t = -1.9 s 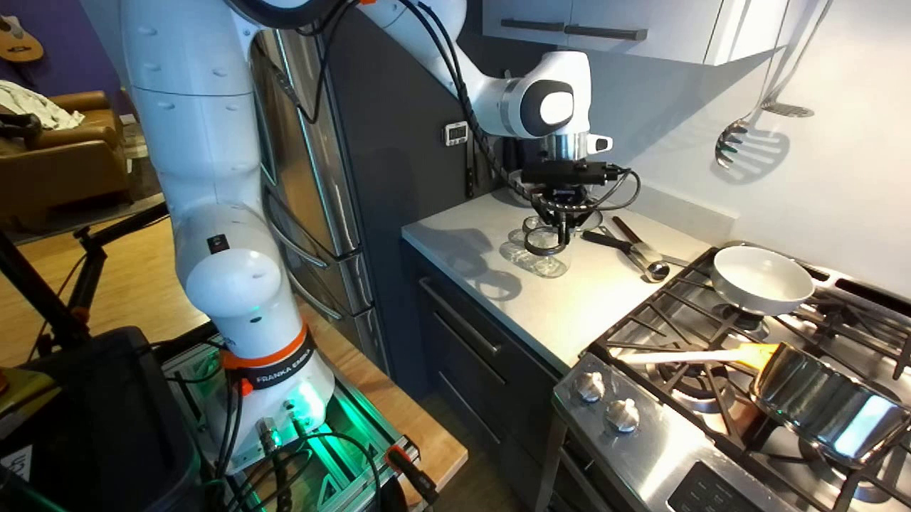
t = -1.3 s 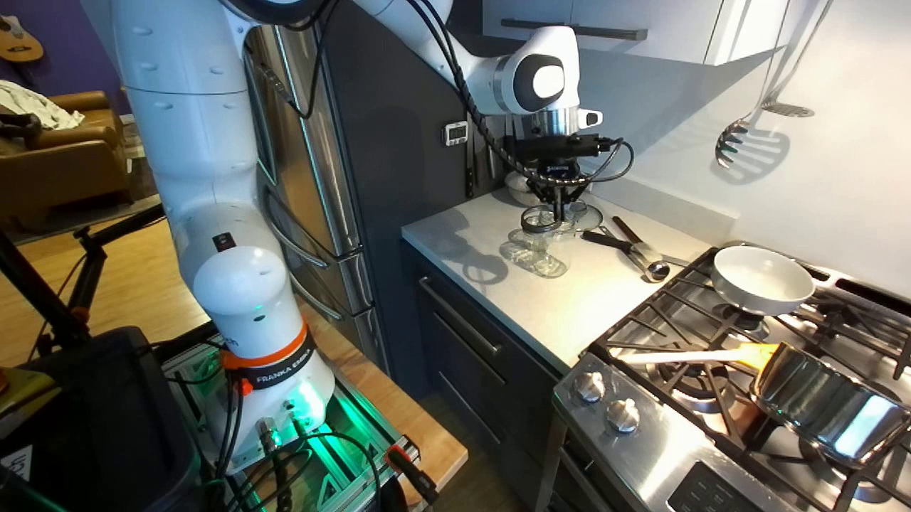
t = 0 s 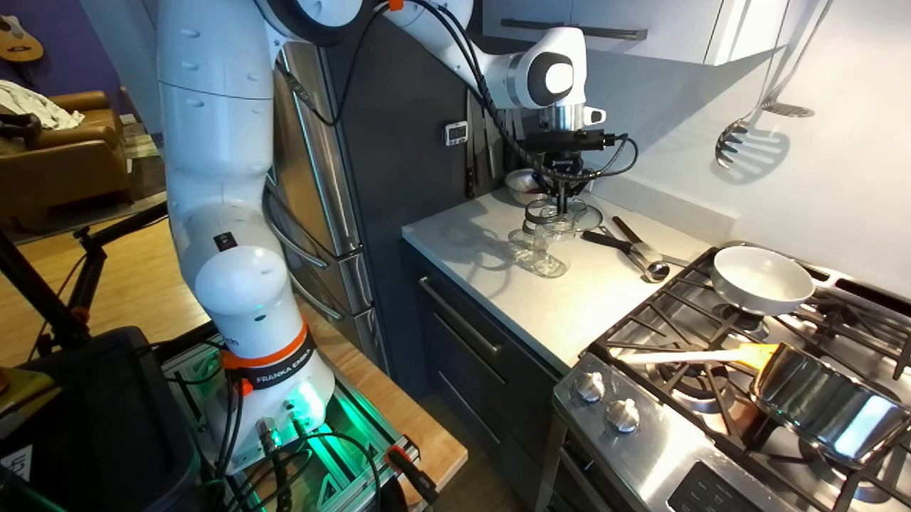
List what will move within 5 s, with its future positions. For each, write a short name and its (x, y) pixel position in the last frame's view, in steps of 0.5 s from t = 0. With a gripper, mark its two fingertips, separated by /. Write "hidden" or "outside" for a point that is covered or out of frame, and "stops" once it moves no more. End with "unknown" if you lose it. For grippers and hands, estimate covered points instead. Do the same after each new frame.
gripper: (566, 213)/(563, 213) (574, 209)/(571, 209) (578, 213)/(574, 213) (578, 215)/(575, 215) (578, 214)/(575, 214) (579, 214)/(575, 214) (578, 216)/(575, 216) (578, 217)/(575, 217) (579, 217)/(574, 217) (590, 217)/(563, 215) (595, 215)/(561, 212)

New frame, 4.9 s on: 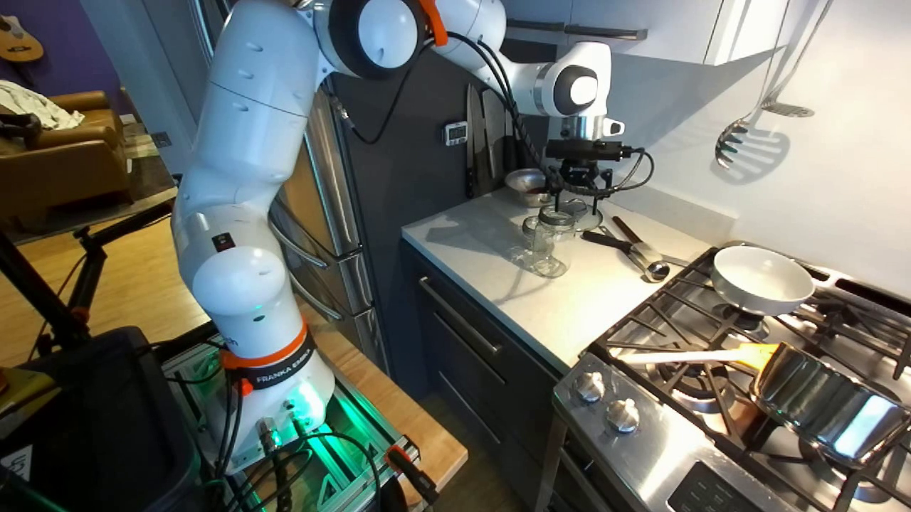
gripper: (595, 215)/(560, 212) (596, 217)/(561, 215) (595, 219)/(562, 217) (594, 220)/(561, 218) (594, 221)/(561, 219) (594, 221)/(561, 220) (594, 222)/(561, 220) (594, 220)/(561, 219) (593, 223)/(559, 222) (598, 214)/(559, 213) (599, 183)/(558, 182)

